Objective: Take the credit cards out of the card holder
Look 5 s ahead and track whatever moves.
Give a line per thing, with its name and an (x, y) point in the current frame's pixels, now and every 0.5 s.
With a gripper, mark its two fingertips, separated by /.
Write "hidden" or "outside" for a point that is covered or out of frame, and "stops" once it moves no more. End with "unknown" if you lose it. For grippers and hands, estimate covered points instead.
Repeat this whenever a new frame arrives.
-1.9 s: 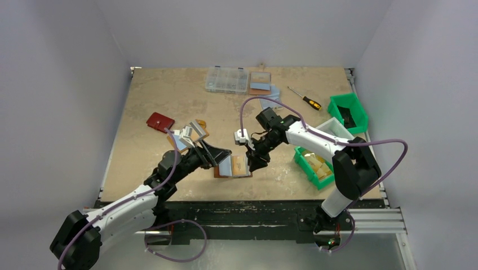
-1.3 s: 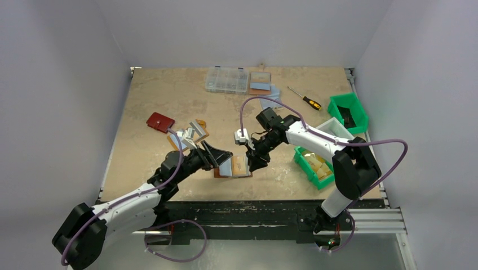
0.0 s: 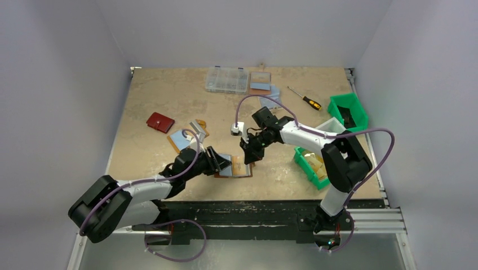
right gripper: (246, 164)/(258, 160) (247, 164)/(258, 160) (247, 165)/(257, 160) (245, 165)/(255, 161) (243, 166)/(252, 162) (243, 167)/(252, 163) (243, 166)/(252, 163) (241, 165)/(251, 161) (240, 165)/(249, 160) (240, 165)/(249, 160) (242, 163)/(253, 157)

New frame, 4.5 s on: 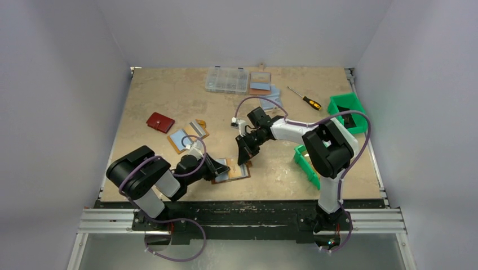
right gripper: (240, 165)/(249, 160) (242, 163)/(254, 157) (245, 161)/(259, 155) (248, 156)/(264, 150) (249, 156)/(266, 150) (246, 158)/(255, 155) (245, 160)/(251, 158) (244, 162)/(249, 160) stops

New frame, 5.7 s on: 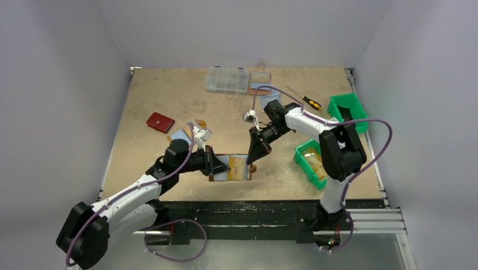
gold credit card: (236, 169) (234, 169) (232, 170) (227, 172) (225, 171) (228, 164) (233, 157) (239, 157) (244, 156) (246, 156) (267, 147)
left gripper: (229, 169)/(220, 172) (228, 169)/(221, 172) (226, 170)/(221, 173) (222, 172)/(218, 174) (220, 171)/(217, 173) (224, 165)/(221, 167) (228, 159)/(225, 161) (234, 158)/(231, 161) (239, 158)/(236, 160) (241, 157)/(237, 160) (234, 146)/(225, 159)
right gripper: (247, 164)/(251, 162) (247, 164)/(251, 162) (247, 165)/(250, 163) (248, 166)/(252, 164) (249, 165)/(254, 163) (253, 159)/(263, 155) (256, 152)/(274, 148) (254, 154)/(273, 149) (252, 156)/(271, 151) (249, 156)/(258, 153) (269, 147)/(273, 147)

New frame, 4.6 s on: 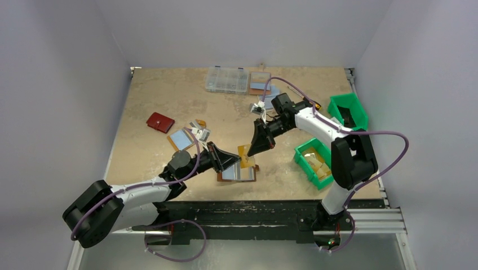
gold credit card: (246, 156) (273, 145) (290, 145) (304, 150) (317, 156) (316, 161) stops
left gripper: (241, 157)/(238, 160) (232, 143)/(222, 158) (228, 141)/(217, 159) (225, 143)/(216, 161) (223, 145)/(215, 162) (223, 145)/(215, 162) (223, 145)/(215, 162) (223, 145)/(215, 162) (225, 147)/(216, 164) (232, 154)/(221, 168) (240, 160)/(229, 171)
right gripper: (248, 155)/(252, 154) (275, 145)/(278, 145) (292, 145)/(295, 145) (305, 149)/(308, 149) (317, 154)/(320, 154) (315, 157)/(320, 156) (314, 156)/(321, 154) (314, 154)/(324, 150) (311, 148)/(325, 146) (303, 138)/(322, 142) (296, 130)/(302, 142)

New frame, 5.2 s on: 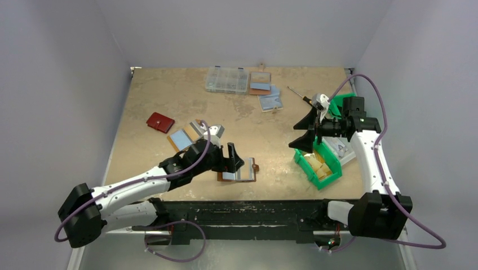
left gripper: (244, 163)/(234, 172) (251, 165)/(242, 174) (254, 166)/(246, 176) (255, 168)/(247, 176) (255, 169)/(248, 177) (255, 169)/(248, 177) (254, 169)/(247, 177) (254, 169)/(246, 177) (253, 170)/(245, 178) (251, 171)/(244, 178) (245, 169)/(238, 177)

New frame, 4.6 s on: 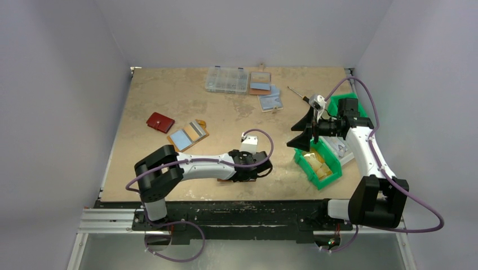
brown leather card holder: (237, 169) (232, 169) (227, 169) (223, 169) (223, 169) (223, 169) (223, 169) (223, 169) (223, 169) (224, 170) (226, 172)
left gripper: (251, 171)/(243, 178) (244, 169)/(237, 177) (238, 168)/(231, 176) (232, 166)/(225, 175) (228, 167)/(222, 176) (232, 168)/(226, 176) (236, 169)/(229, 177) stops
right gripper: (291, 129)/(287, 145) (291, 130)/(287, 145) (291, 130)/(287, 145) (291, 131)/(287, 146) (291, 131)/(287, 146) (291, 132)/(287, 147) (291, 133)/(287, 148) (291, 133)/(287, 148) (290, 133)/(287, 148) (289, 134)/(287, 149) (284, 138)/(283, 151)

